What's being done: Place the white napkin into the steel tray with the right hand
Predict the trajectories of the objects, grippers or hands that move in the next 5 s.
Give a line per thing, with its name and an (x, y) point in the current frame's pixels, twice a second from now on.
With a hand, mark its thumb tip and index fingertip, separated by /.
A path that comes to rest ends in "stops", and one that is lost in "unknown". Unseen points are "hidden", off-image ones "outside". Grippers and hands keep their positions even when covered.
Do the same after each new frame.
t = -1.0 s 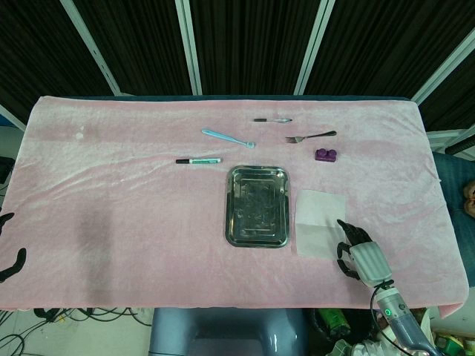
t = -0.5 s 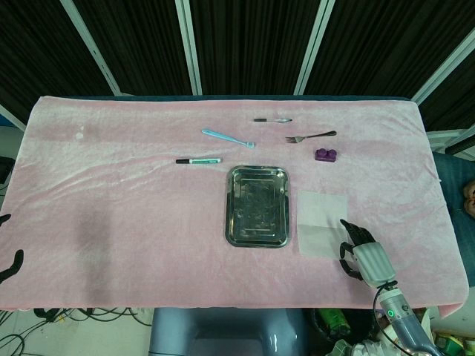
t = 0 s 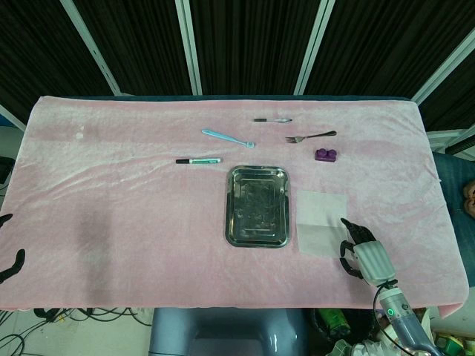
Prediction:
white napkin: (322, 224) (311, 214) (292, 205) (278, 220) (267, 225) (268, 220) (263, 218) (260, 214) (261, 209) (263, 205) (263, 205)
right robot hand: (341, 259)/(342, 255) (335, 245)/(336, 242) (318, 232)/(320, 228) (305, 246)/(307, 243) (294, 251)/(295, 248) (288, 251)/(290, 248) (282, 249)/(283, 246) (277, 247)/(277, 242) (277, 241)/(278, 237) stops

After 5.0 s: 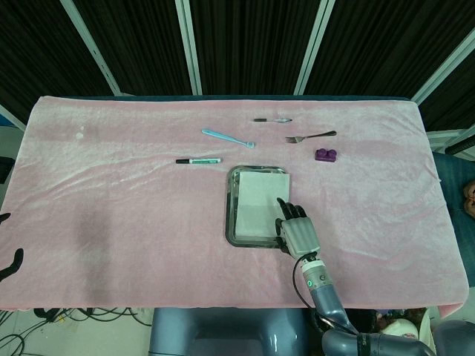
right robot hand: (278, 237)/(278, 234) (278, 239)/(279, 235) (277, 239)/(275, 233) (276, 242)/(270, 228) (275, 239)/(269, 220) (266, 231)/(259, 209) (263, 231)/(256, 210) (261, 232)/(254, 211) (260, 230)/(253, 209) (258, 225)/(251, 204) (269, 215)/(262, 189)

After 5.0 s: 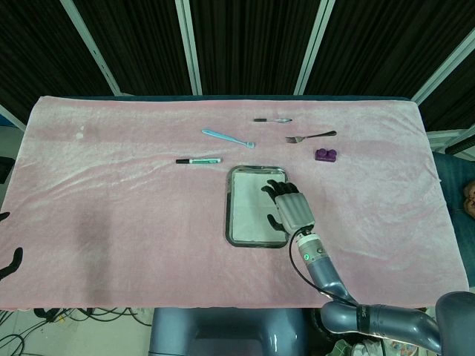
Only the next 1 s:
right robot hand: (269, 215)/(262, 189) (327, 228)/(324, 189) (376, 257)/(380, 217)

